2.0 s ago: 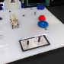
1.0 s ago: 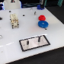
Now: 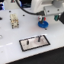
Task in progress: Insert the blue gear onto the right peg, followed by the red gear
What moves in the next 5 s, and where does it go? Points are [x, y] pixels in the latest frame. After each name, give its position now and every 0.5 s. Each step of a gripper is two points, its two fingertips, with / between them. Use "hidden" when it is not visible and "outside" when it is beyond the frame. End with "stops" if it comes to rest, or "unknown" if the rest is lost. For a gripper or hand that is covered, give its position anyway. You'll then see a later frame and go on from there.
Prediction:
blue gear: [43, 24] [43, 24] [43, 24] [45, 24] [46, 23] [49, 21] [51, 21] [49, 24] [45, 31] [43, 34] [42, 36]
robot gripper: [43, 22]/[56, 20] [38, 26]/[51, 24] [38, 26]/[51, 24] [40, 25]/[51, 23] [42, 24]/[51, 22] [44, 22]/[54, 20] [45, 23]/[56, 21] [43, 26]/[55, 24] [40, 33]/[52, 31] [37, 37]/[50, 34] [36, 38]/[48, 36]

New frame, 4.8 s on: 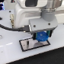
blue gear: [42, 36] [42, 35] [42, 35] [41, 36] [40, 36] [40, 37] [40, 40] [40, 41] stops
robot gripper: [36, 39]/[48, 36] [36, 38]/[48, 35] [36, 37]/[48, 35] [35, 38]/[47, 36] [35, 38]/[46, 36] [35, 40]/[46, 37] [34, 42]/[46, 40] [34, 43]/[47, 40] [32, 39]/[47, 36] [31, 31]/[46, 29] [30, 24]/[45, 21]

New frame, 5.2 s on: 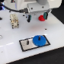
red gear: [42, 18] [42, 18] [42, 18] [42, 18] [42, 18] [42, 18] [43, 18] [47, 12] [47, 11] [49, 10] [51, 11]
robot gripper: [30, 21]/[45, 19] [35, 17]/[48, 15] [39, 17]/[51, 15] [38, 19]/[50, 17] [37, 19]/[49, 18] [39, 19]/[47, 18] [40, 19]/[46, 18] [43, 14]/[50, 12] [44, 12]/[50, 11] [45, 12]/[52, 10] [46, 12]/[54, 11]

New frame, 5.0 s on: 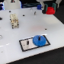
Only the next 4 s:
red gear: [51, 11] [54, 16] [54, 22] [49, 29] [45, 33] [43, 34] [42, 34] [42, 35] [40, 37]
robot gripper: [46, 12]/[54, 11] [50, 17]/[58, 16] [49, 24]/[58, 22] [45, 31]/[53, 29] [41, 35]/[50, 33] [39, 36]/[48, 34] [38, 36]/[47, 34] [37, 37]/[46, 35] [36, 39]/[45, 37]

